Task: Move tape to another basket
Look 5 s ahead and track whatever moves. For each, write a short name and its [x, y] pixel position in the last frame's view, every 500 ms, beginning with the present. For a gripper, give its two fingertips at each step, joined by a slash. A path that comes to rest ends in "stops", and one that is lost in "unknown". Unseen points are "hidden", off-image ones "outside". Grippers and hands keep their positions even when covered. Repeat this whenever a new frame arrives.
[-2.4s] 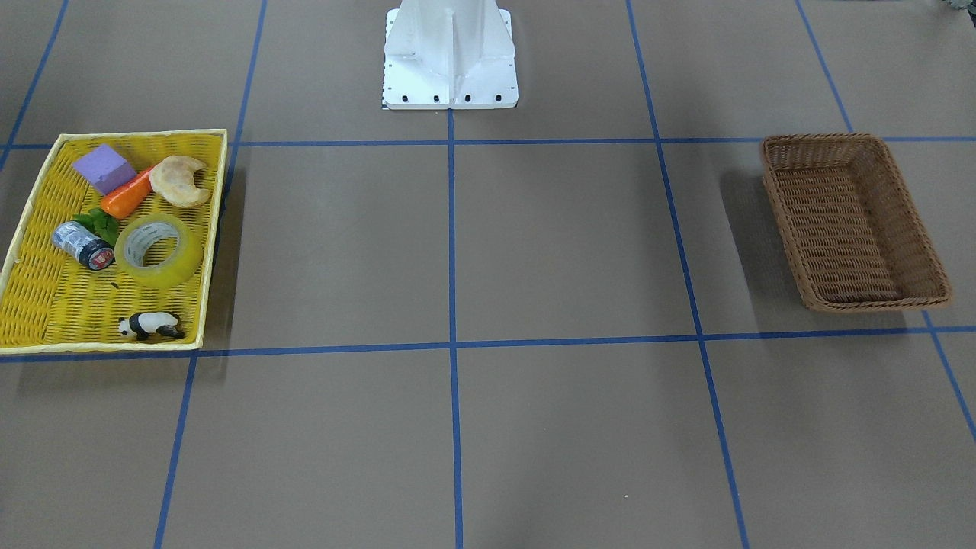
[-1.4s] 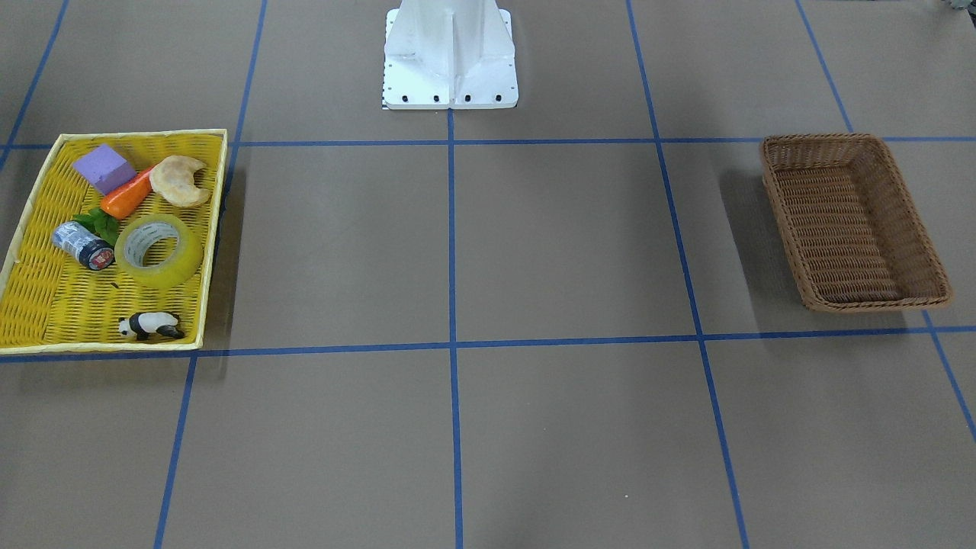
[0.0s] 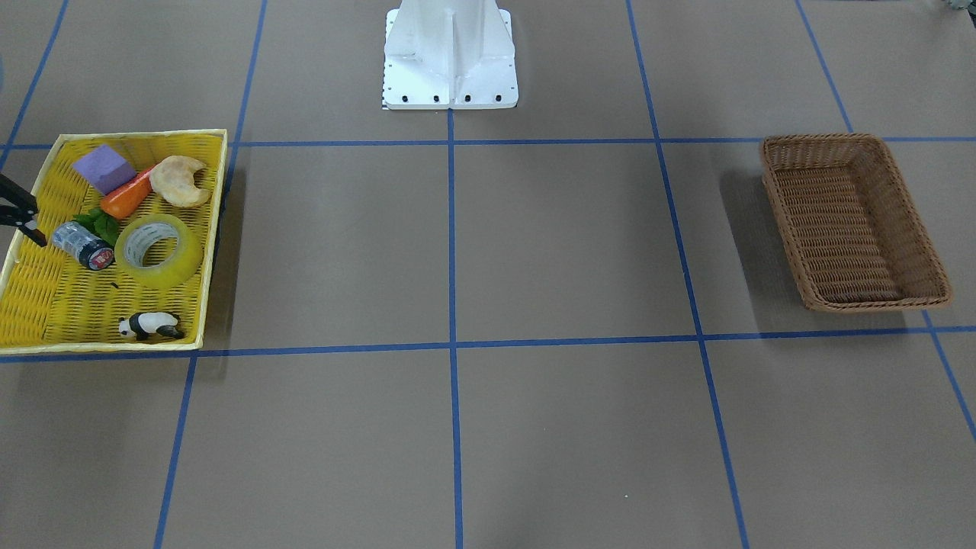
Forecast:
yellow tape roll: [157, 250] [157, 250] [157, 250] [160, 249] [170, 255] [186, 267] [201, 279] [278, 270] [378, 253] [431, 239] [483, 224]
robot's left gripper: outside outside outside outside outside outside outside outside outside/[908, 219] [863, 266]/[798, 231] [774, 266]/[711, 240]
robot's right gripper: [44, 245]/outside [127, 251]/[66, 281] [154, 250]/[100, 280] [148, 260]/[121, 276] [128, 268]/[116, 276] [95, 279]/[81, 287] [143, 297]/[127, 306] [262, 288]/[248, 296] [352, 266]/[339, 274] [411, 245]/[398, 252] [458, 235]/[446, 242]

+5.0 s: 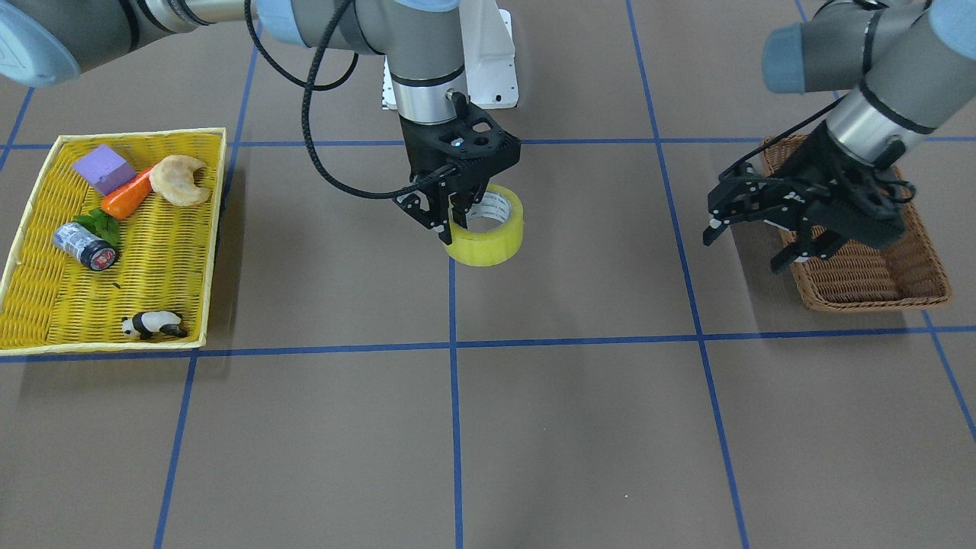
yellow tape roll: [483, 224] [516, 210] [549, 197] [550, 196] [552, 195] [555, 189] [560, 181] [563, 175] [566, 168] [572, 174] [578, 180]
robot's left gripper: [774, 266]/[711, 240] [699, 270]/[638, 247] [674, 265]/[614, 241] [650, 237]/[597, 205] [632, 213]/[584, 174] [623, 202]/[578, 160] [619, 197]/[575, 154] [614, 192]/[571, 147] [601, 186]/[571, 153] stops
robot's right gripper: [458, 235]/[446, 242] [498, 226]/[487, 233] [524, 208]/[512, 214] [514, 214]/[502, 221] [524, 211]/[512, 219] [530, 208]/[517, 217] [536, 200]/[524, 210] [539, 193]/[528, 203] [544, 187]/[532, 198] [553, 171]/[513, 208] [532, 157]/[482, 203]

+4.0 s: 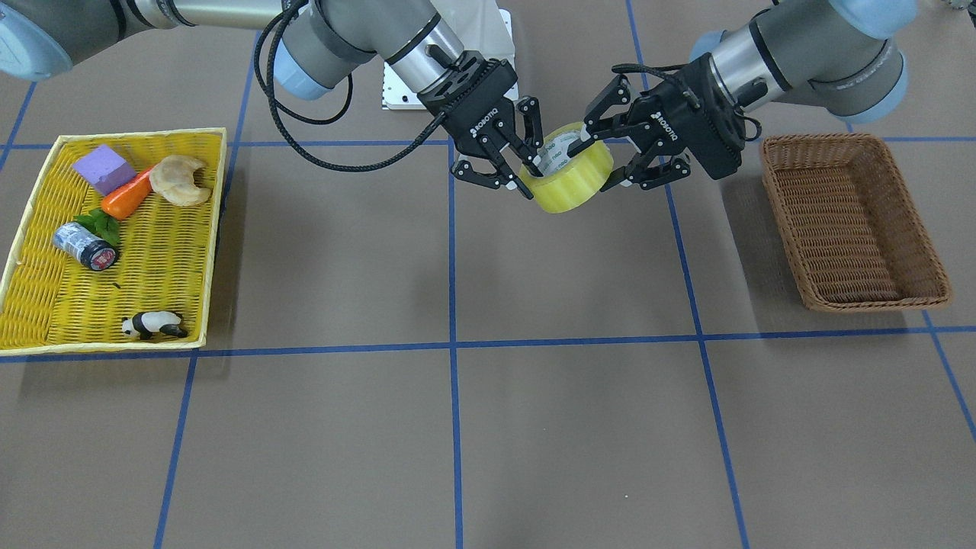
yellow tape roll: [566, 168] [572, 174] [578, 180] [623, 184] [721, 187] [819, 190] [839, 206] [845, 225] [849, 258] [848, 246] [846, 235]
robot's left gripper: [601, 186]/[571, 153] [594, 178]/[570, 150] [597, 182]/[573, 155] [642, 202]/[618, 180] [756, 205]/[735, 190] [859, 189]/[846, 180] [877, 195]/[866, 186] [886, 213]/[874, 201] [898, 220]/[881, 201] [947, 224]/[931, 200] outside
robot's right gripper: [544, 187]/[532, 198] [553, 171]/[513, 208] [532, 157]/[482, 203] [477, 197]/[421, 239] [363, 282]/[298, 312] [267, 333]/[192, 353] [219, 337]/[141, 361] [207, 337]/[128, 362] [202, 337]/[124, 362] [146, 349]/[61, 373] outside

